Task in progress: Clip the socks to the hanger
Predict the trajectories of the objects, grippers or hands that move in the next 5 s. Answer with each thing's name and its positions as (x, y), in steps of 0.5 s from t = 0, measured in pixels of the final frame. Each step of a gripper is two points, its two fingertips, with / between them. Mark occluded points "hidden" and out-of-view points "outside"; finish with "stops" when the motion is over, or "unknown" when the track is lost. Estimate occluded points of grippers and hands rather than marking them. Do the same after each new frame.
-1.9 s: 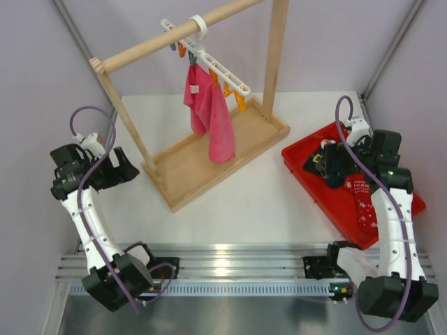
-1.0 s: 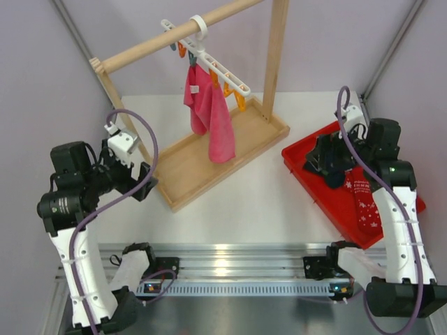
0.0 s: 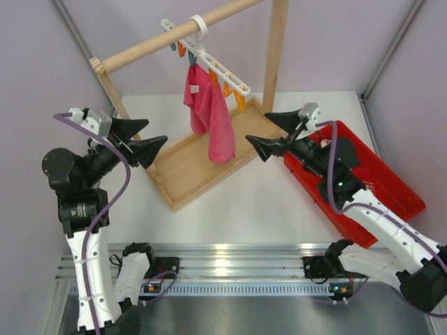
robot's left gripper: (148, 120)/(166, 134) (179, 97)/(195, 113) (182, 99)/(199, 115) (183, 100)/(201, 115) (185, 103)/(203, 118) (187, 105)/(204, 120) (202, 102)/(218, 118) (213, 82)/(230, 100) (220, 77)/(232, 93) (224, 76)/(236, 90) (230, 81)/(235, 87)
robot's right gripper: (247, 134)/(265, 113) (221, 141)/(233, 129) (220, 115)/(231, 109) (218, 101)/(228, 96) (218, 97)/(230, 91) (220, 99)/(233, 92) (220, 96)/(231, 90) (223, 90)/(232, 85) stops

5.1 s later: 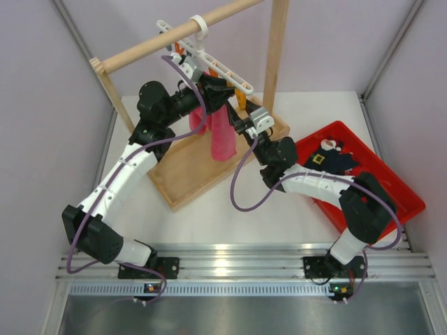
dark Santa sock: (324, 157) (324, 157) (324, 157) (324, 157) (324, 157) (324, 158) (323, 159) (323, 157) (317, 165) stops
robot's right gripper: (225, 95)/(234, 90) (255, 109)/(270, 102) (264, 114)/(283, 105) (310, 144)/(331, 132) (315, 164)/(323, 158) (313, 171)/(318, 164) (312, 168)/(312, 167) (318, 155)/(318, 155) (330, 167)/(332, 168) (330, 161)/(335, 161) (314, 167)/(322, 168)

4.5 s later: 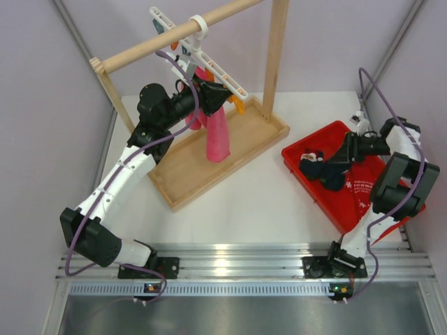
dark Santa sock: (316, 165) (315, 165) (317, 162) (330, 155) (325, 171) (326, 171) (328, 170) (328, 170) (327, 172) (325, 173) (328, 157)
robot's right gripper: (329, 161)/(334, 162) (314, 167)/(321, 168) (324, 159)/(324, 159) (323, 160)/(323, 160) (328, 169)/(331, 165) (323, 169)/(332, 166) (333, 154)/(345, 153) (327, 156)/(336, 155) (327, 161)/(336, 159) (332, 158)/(332, 157) (349, 147)/(350, 147)

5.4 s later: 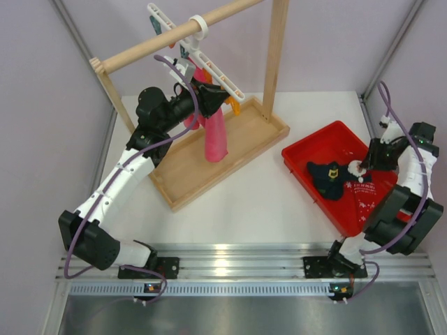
dark Santa sock: (338, 172) (337, 173) (337, 173) (337, 173) (337, 174) (341, 171) (343, 154) (302, 153) (265, 142) (251, 134) (246, 132)
robot's right gripper: (361, 166)/(367, 167) (345, 157)/(354, 158) (370, 178)/(379, 183) (365, 177)/(372, 185) (359, 179)/(366, 186) (366, 180)/(366, 180) (374, 147)/(374, 146) (317, 129)/(317, 129) (272, 126)/(272, 125) (253, 116)/(253, 116) (247, 113)/(248, 113)

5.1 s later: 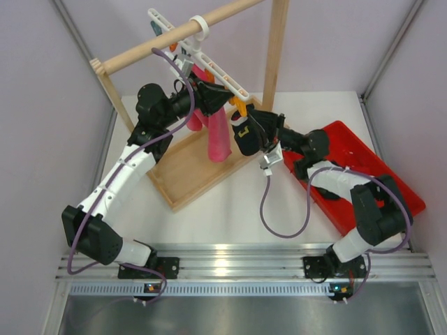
dark Santa sock: (245, 131) (242, 128) stops
robot's right gripper: (246, 111)/(246, 110) (241, 107)/(241, 107) (240, 107)/(240, 107) stops

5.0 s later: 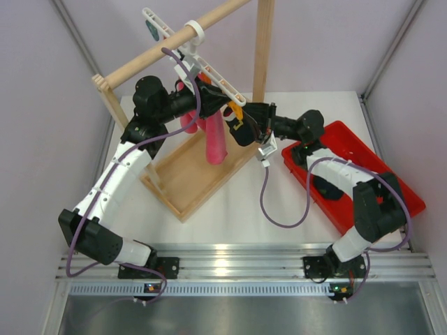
dark Santa sock: (240, 126) (241, 124) (244, 123) (250, 117) (249, 117) (249, 118) (248, 120) (240, 125) (230, 134) (227, 132) (226, 131)
white clip hanger: (194, 59) (197, 59) (200, 58) (199, 58) (200, 58) (202, 58) (206, 58) stops
pink cloth: (206, 117) (209, 118) (212, 118) (209, 118) (211, 118) (213, 117) (216, 116) (214, 117) (213, 116) (213, 114) (212, 112)
wooden hanging stand: (198, 120) (201, 121) (207, 122) stops
robot's left gripper: (228, 94)/(232, 99) (230, 96)/(233, 101) (230, 99)/(233, 103) (230, 99)/(233, 103) (230, 99)/(233, 104) (231, 105)/(236, 113) (222, 107)/(235, 120) (212, 112)/(227, 124) (210, 112)/(225, 124) (203, 108)/(216, 115) (201, 101)/(210, 107)
robot's right gripper: (237, 104)/(237, 104) (236, 106)/(236, 105) (237, 105)/(237, 105) (240, 104)/(240, 104) (241, 103)/(241, 103) (240, 103)/(241, 103) (240, 104)/(240, 103) (240, 107)/(241, 102) (248, 108)/(251, 96) (261, 117)/(265, 102) (254, 113)/(258, 102)

